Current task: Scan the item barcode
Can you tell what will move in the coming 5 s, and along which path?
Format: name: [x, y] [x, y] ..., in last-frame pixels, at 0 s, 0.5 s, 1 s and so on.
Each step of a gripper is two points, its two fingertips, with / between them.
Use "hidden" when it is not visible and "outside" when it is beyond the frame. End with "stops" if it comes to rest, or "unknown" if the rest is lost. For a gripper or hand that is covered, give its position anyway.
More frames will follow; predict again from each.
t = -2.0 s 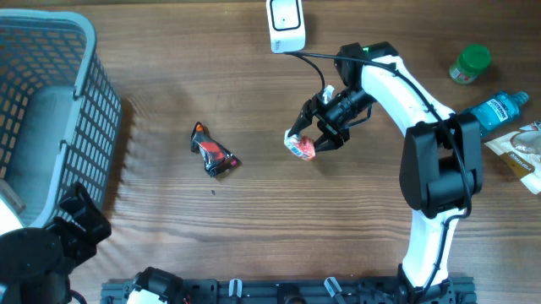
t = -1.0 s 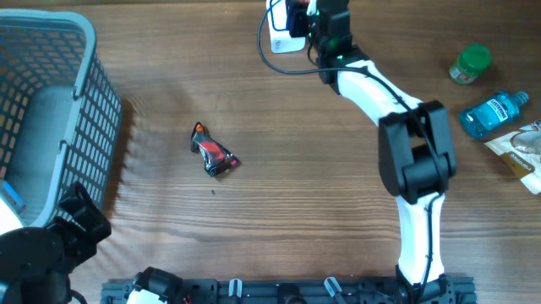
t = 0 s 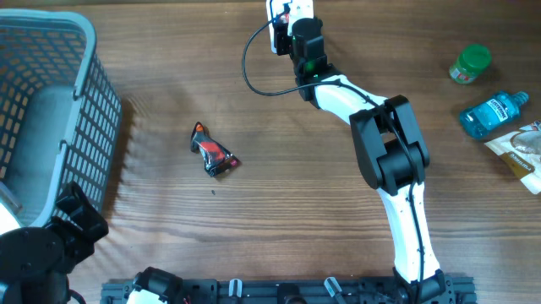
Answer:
small pink tissue pack: [285, 15] [360, 70] [435, 124] [456, 153] [445, 162] stops
black and red packet: [214, 152] [214, 152] [214, 152] [214, 152] [214, 152] [214, 152] [221, 147] [256, 119] [264, 125] [267, 142] [280, 160]
robot's left gripper: [9, 227]/[73, 187] [7, 227]/[71, 187] [51, 215]/[110, 184] [88, 171]/[142, 143] [194, 175]/[217, 142] [194, 159]/[215, 132] [203, 150]/[212, 140] [250, 112]/[250, 112] [261, 119]/[261, 119] [264, 147]/[264, 147] [268, 156]/[268, 156]
robot's right gripper: [278, 17]/[299, 14] outside [442, 99]/[465, 112] [447, 104]/[482, 130] [473, 56]/[514, 88] [470, 58]/[511, 90] [470, 58]/[510, 91] [469, 59]/[510, 91] [467, 62]/[507, 94] [439, 100]/[473, 130] [434, 107]/[466, 138]

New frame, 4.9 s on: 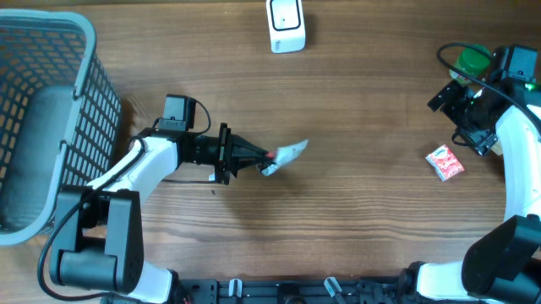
black and red packet: [284, 157] [264, 173] [264, 173] [264, 173] [266, 172] [259, 171] [275, 113] [292, 56] [291, 18] [264, 9] [258, 7]
robot's left gripper: [268, 156]/[268, 156] [259, 137]/[254, 95] [154, 86]/[175, 57] [134, 100]/[166, 74] [96, 114]/[133, 82] [84, 130]/[122, 95] [96, 141]/[134, 108] [97, 142]/[135, 110] [103, 148]/[142, 116] [104, 149]/[141, 117] [106, 154]/[143, 122]
robot's right gripper: [434, 107]/[466, 138] [414, 99]/[447, 125] [295, 145]/[336, 135] [255, 175]/[288, 154] [264, 165]/[276, 158] [260, 164]/[261, 163] [285, 88]/[285, 88] [306, 59]/[307, 60] [305, 7]/[307, 7] [270, 15]/[271, 13] [263, 19]/[264, 18]

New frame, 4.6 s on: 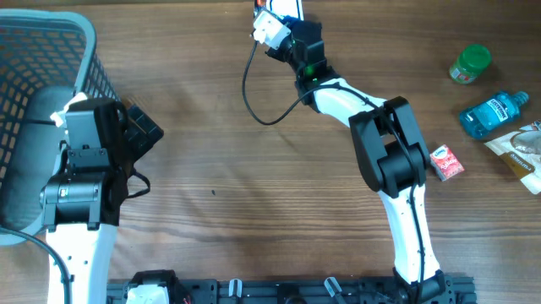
black and red packet: [259, 7] [258, 7] [257, 8] [257, 8] hidden hidden hidden [497, 118] [491, 151] stops
robot's left gripper: [104, 151]/[142, 118] [106, 155]/[143, 122] [99, 164]/[137, 130] [83, 180]/[122, 142] [81, 185]/[120, 147] [83, 193]/[123, 156] [84, 194]/[124, 157] [38, 116]/[72, 73] outside/[35, 55] outside/[70, 128] outside/[65, 239]
robot's right gripper: [271, 17]/[272, 15] [262, 20]/[263, 19] [264, 14]/[265, 13] [268, 18]/[268, 16] [265, 11]/[265, 10] outside outside [500, 96]/[522, 109] [533, 25]/outside [507, 123]/outside [536, 226]/outside

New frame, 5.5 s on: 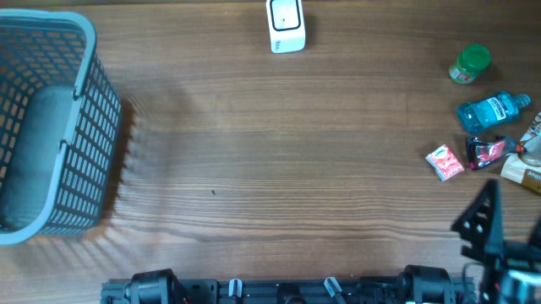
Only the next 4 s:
robot's left gripper: outside [30, 175]/[91, 174] [110, 152]/[153, 146] [125, 161]/[164, 151] [133, 169]/[169, 158] [133, 169]/[169, 158] [131, 168]/[168, 157] [142, 165]/[181, 159] [142, 165]/[181, 159]
robot's right gripper: [497, 179]/outside [412, 146]/[458, 139] [390, 155]/[427, 155] [389, 155]/[425, 156] [387, 156]/[424, 154] [401, 151]/[438, 157] stops

